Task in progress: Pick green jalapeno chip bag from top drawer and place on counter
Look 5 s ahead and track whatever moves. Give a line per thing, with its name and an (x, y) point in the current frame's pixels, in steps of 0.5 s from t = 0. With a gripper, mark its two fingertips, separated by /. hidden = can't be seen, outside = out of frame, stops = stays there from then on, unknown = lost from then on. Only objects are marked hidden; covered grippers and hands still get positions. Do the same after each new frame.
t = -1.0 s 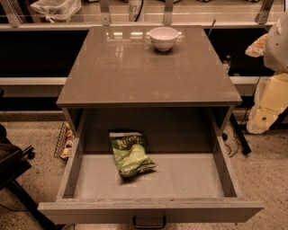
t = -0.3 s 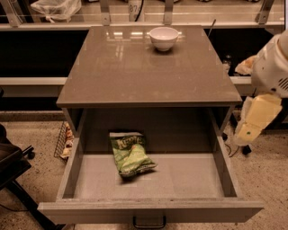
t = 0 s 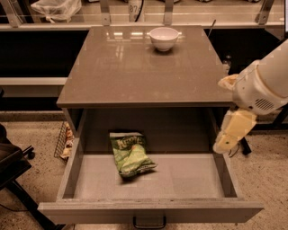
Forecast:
green jalapeno chip bag: (130, 154) (130, 154) (130, 154) (130, 154) (130, 154) (130, 154) (130, 154) (129, 155) (128, 156) (125, 152) (118, 139)
robot gripper: (219, 150)/(220, 84) (202, 156)/(205, 94) (192, 159)/(196, 99) (178, 164)/(183, 107) (155, 173)/(164, 122) (137, 177)/(150, 133) (124, 179)/(136, 141) (123, 172)/(131, 148) (122, 169)/(127, 152) (119, 158)/(122, 149) (112, 146)/(114, 137)

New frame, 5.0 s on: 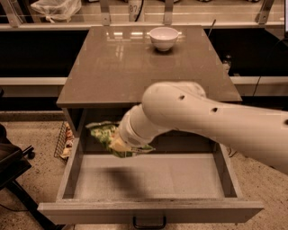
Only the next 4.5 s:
green jalapeno chip bag: (118, 139) (106, 102) (91, 58) (93, 42) (100, 44) (114, 43) (128, 42) (129, 41) (128, 42) (131, 59)
robot gripper: (112, 146)/(114, 137) (94, 108)/(96, 98) (80, 62)/(82, 52) (80, 45)/(82, 36) (87, 47)/(89, 37) (104, 45)/(106, 37) (121, 44)/(123, 37) (121, 43)/(123, 36) (120, 44)/(122, 37) (115, 49)/(127, 31)

